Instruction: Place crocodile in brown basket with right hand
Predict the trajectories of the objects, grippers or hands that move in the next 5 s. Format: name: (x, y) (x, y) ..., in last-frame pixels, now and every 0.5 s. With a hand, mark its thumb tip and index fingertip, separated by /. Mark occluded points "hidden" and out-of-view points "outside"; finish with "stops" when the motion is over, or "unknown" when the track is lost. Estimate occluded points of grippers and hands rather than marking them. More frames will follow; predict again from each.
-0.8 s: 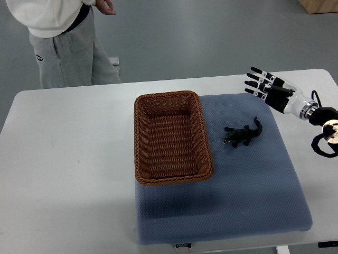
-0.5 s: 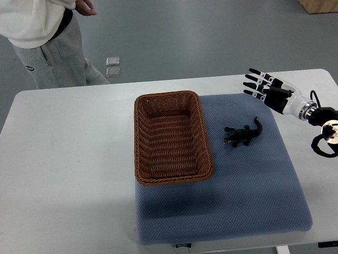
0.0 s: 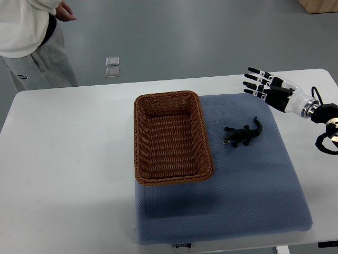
right black-and-white robot hand: (256, 89)/(248, 69) (266, 84)/(269, 65) (258, 86)/(255, 55) (265, 115)/(247, 83) (260, 135)/(234, 105) (249, 142)/(226, 112) (248, 143)/(226, 114) (249, 143)/(228, 119) (250, 141)/(232, 127) (249, 136)/(236, 125) (251, 132)/(236, 122)
human hand on the left: (72, 14)/(76, 19) (55, 9)/(59, 14) (59, 1)/(63, 4) (58, 7)/(63, 12) (57, 10)/(62, 15) stops

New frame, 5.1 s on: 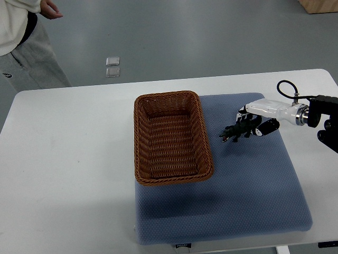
toy crocodile: (241, 128) (238, 125) (236, 126) (235, 126) (233, 124) (232, 111) (224, 103) (183, 119) (176, 150) stops
right black-and-white robot hand: (251, 132)/(237, 122) (250, 125)/(237, 117) (249, 126)/(235, 118) (248, 127)/(234, 120) (248, 124)/(233, 118) (247, 111)/(233, 104) (239, 99)/(225, 91) (198, 93)/(182, 87) (180, 91)/(169, 82) (210, 85)/(202, 48) (233, 76)/(236, 52)
human hand on the left: (58, 11)/(63, 16) (58, 12)/(63, 16) (58, 11)/(63, 16) (58, 11)/(63, 15) (58, 10)/(63, 14) (58, 8)/(63, 13) (58, 6)/(63, 10) (57, 2)/(62, 6) (59, 4)/(64, 9) (62, 4)/(67, 8) (62, 6)/(67, 10)

